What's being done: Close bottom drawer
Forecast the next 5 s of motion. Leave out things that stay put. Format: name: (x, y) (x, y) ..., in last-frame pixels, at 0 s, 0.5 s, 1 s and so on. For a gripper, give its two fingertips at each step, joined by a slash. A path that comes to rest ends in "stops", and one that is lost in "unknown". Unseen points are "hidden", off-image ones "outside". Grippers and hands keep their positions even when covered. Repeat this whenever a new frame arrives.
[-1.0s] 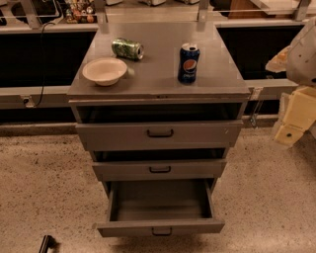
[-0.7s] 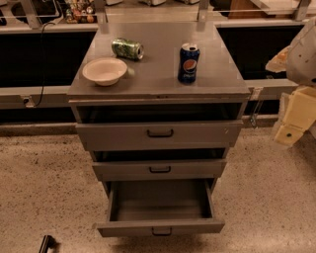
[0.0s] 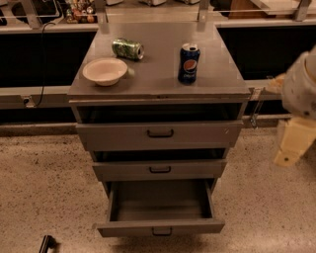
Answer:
white gripper with yellow fingers: (266, 88)/(277, 165) (266, 135)/(276, 211) (253, 146)/(264, 218) (236, 154)/(247, 220) (220, 160)/(230, 222) (205, 166)/(213, 224) (193, 172)/(199, 226) (182, 178)/(186, 230) (180, 181)/(182, 230) (182, 197)/(183, 232) (185, 212)/(184, 234)

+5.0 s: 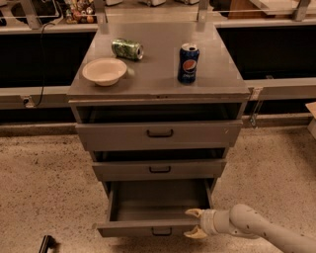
grey drawer with black handle: (161, 209) (161, 209) (161, 209) (161, 209) (161, 209) (161, 208) (161, 207) (161, 204) (160, 201) (160, 198) (160, 194)
white gripper with yellow fingers: (185, 212)/(184, 234) (189, 227)/(188, 232) (190, 232)/(190, 235) (190, 237)/(189, 240) (190, 240)/(189, 243) (187, 236)/(186, 239) (185, 229)/(184, 232) (184, 227)/(184, 230) (183, 223)/(183, 226) (184, 214)/(183, 217) (187, 204)/(187, 207)

